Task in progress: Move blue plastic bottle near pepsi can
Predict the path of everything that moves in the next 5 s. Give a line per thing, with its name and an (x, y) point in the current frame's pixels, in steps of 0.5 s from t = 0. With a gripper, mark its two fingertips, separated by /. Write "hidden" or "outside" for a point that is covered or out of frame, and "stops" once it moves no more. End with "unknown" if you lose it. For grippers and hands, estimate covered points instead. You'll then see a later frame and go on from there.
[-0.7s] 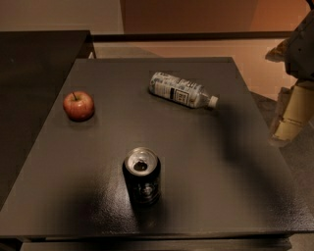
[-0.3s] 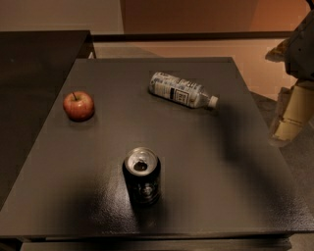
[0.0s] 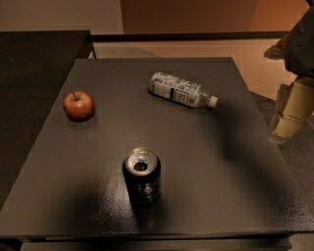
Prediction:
robot gripper: (276, 141)/(265, 55) (260, 129)/(253, 50) (243, 121)/(241, 50) (227, 116)/(230, 50) (210, 111)/(218, 51) (203, 113)/(213, 62) (196, 115)/(208, 69) (192, 115)/(203, 76) (189, 110)/(198, 81) (190, 107)/(196, 85) (195, 111)/(199, 87)

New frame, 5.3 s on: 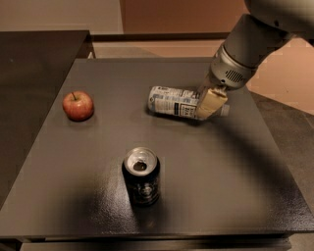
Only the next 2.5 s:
plastic bottle with blue and white label: (186, 104) (187, 122) (185, 144) (176, 157) (172, 160) (172, 160)
robot gripper: (200, 118)/(201, 93) (203, 137)/(201, 109) (203, 159)/(197, 127) (194, 173)/(187, 139) (191, 176)/(184, 142) (191, 177)/(184, 143)

